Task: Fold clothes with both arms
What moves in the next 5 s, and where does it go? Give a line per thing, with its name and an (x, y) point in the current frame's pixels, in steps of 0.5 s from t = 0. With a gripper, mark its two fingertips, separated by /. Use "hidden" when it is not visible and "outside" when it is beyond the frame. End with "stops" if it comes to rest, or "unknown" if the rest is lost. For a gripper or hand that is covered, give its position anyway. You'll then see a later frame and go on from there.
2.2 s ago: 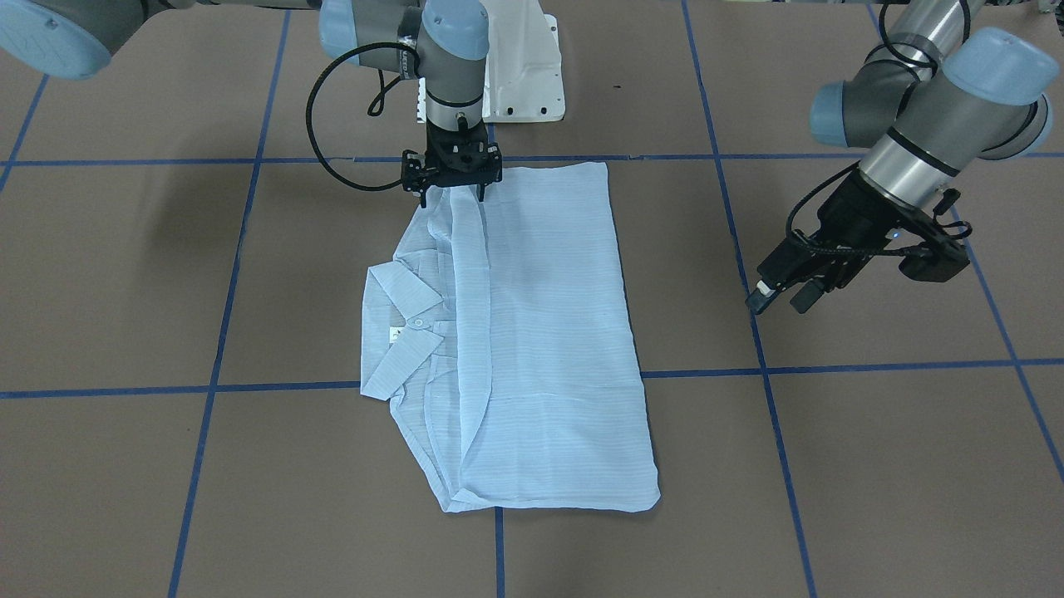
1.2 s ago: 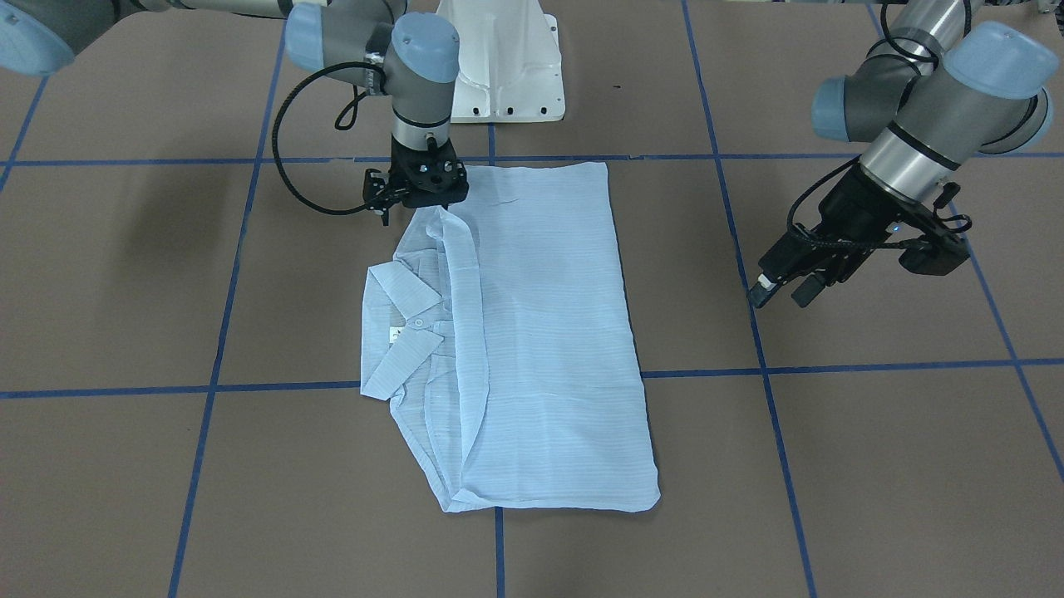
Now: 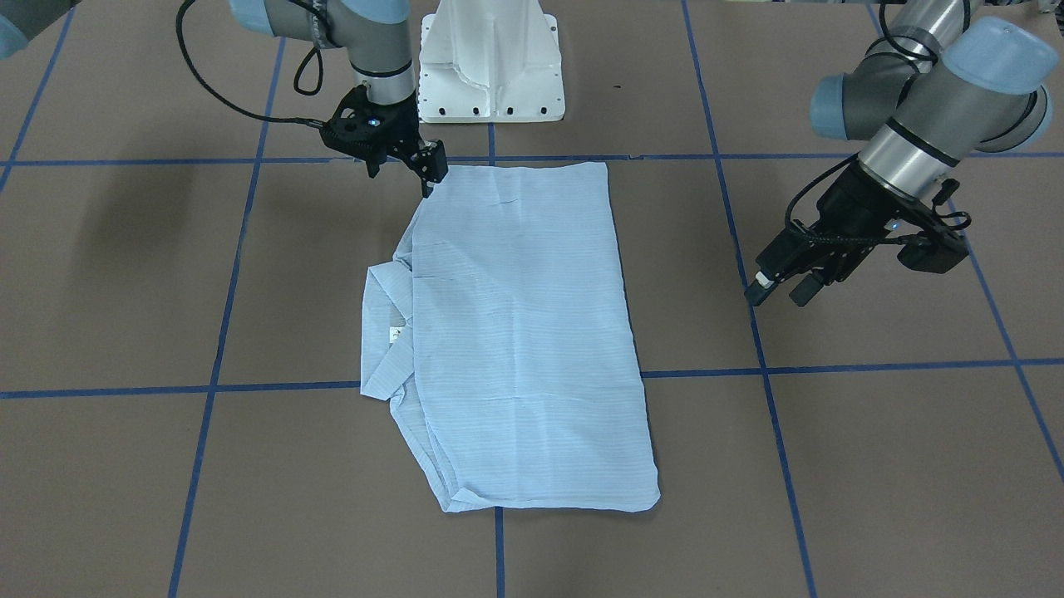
robot's left gripper: (793, 304)/(751, 302) (794, 305)/(751, 301) (793, 302)/(749, 298) (792, 299)/(748, 293) (792, 297)/(748, 291) (791, 296)/(747, 290) (762, 273)/(721, 268) (688, 205)/(651, 202) (626, 176)/(597, 184) (612, 170)/(580, 182) (606, 169)/(578, 181)
robot's right gripper: (427, 196)/(379, 177) (452, 184)/(423, 157) (457, 199)/(438, 170) (456, 205)/(441, 179) (459, 204)/(446, 183) (454, 195)/(453, 194) (454, 190)/(454, 190) stops

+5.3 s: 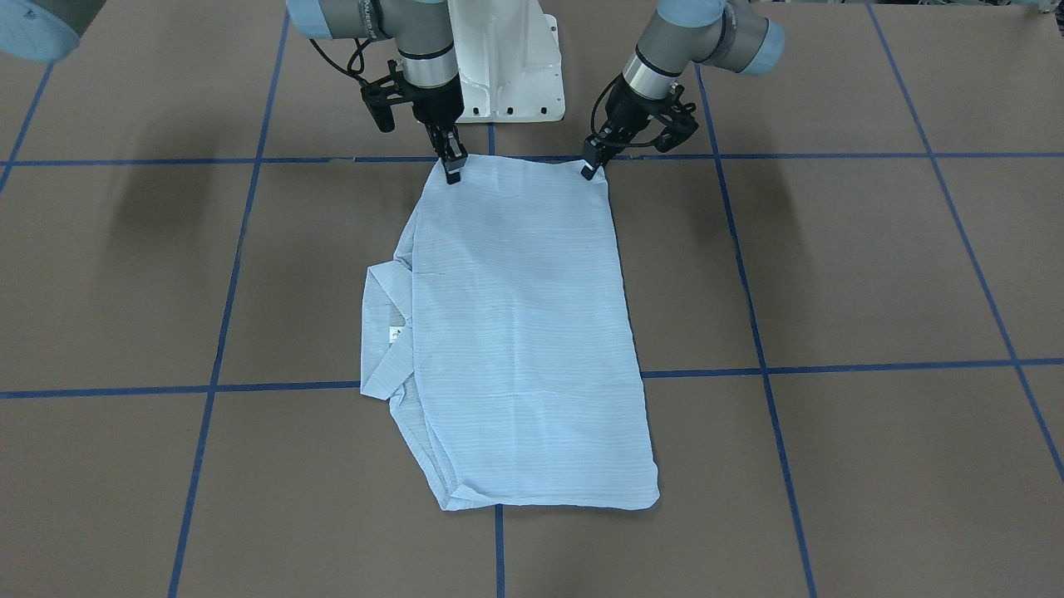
light blue shirt: (515, 341) (511, 304) (507, 273) (509, 296) (511, 318) (513, 334) (514, 345) stops
robot's left gripper: (593, 174)/(583, 180) (578, 155)/(577, 156) (566, 85)/(566, 85) (560, 129)/(560, 129) (585, 242)/(585, 242) (600, 359)/(600, 359) (629, 416)/(627, 417) (686, 427)/(647, 440) (779, 404)/(730, 404) (963, 365)/(903, 344) outside/(1029, 302)
robot's right gripper: (454, 184)/(454, 183) (454, 180)/(453, 179) (444, 119)/(444, 118) (438, 159)/(438, 159) (456, 277)/(455, 277) (466, 364)/(465, 363) (456, 404)/(453, 401) (422, 464)/(386, 428) (317, 469)/(265, 435) (63, 435)/outside outside

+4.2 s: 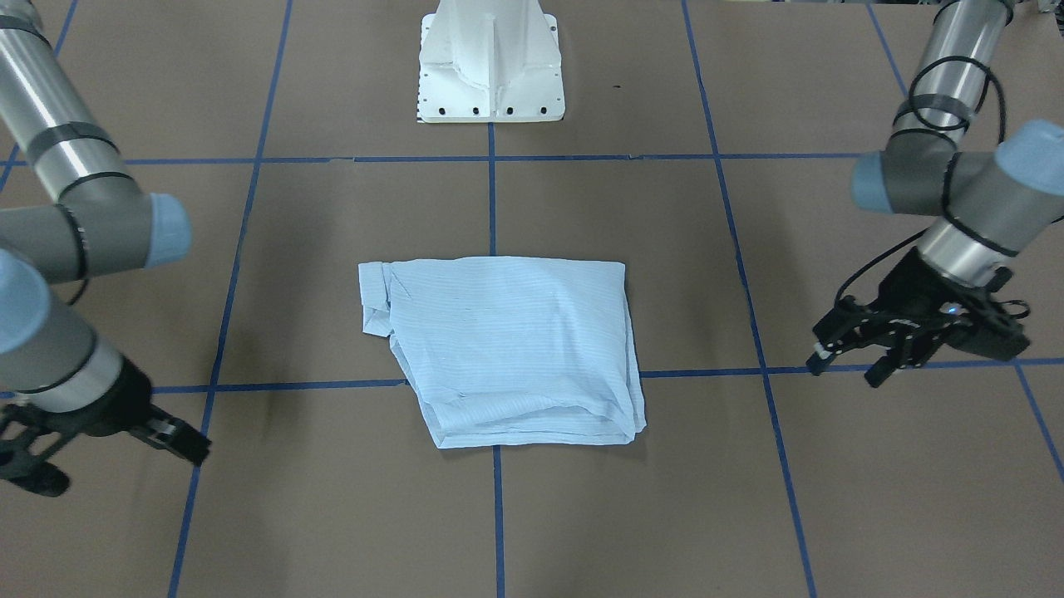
robot's left gripper: (862, 385)/(809, 373) (1033, 342)/(967, 318) outside outside outside outside outside outside outside outside outside
robot's right gripper: (205, 459)/(148, 433) outside outside outside outside outside outside outside outside outside outside

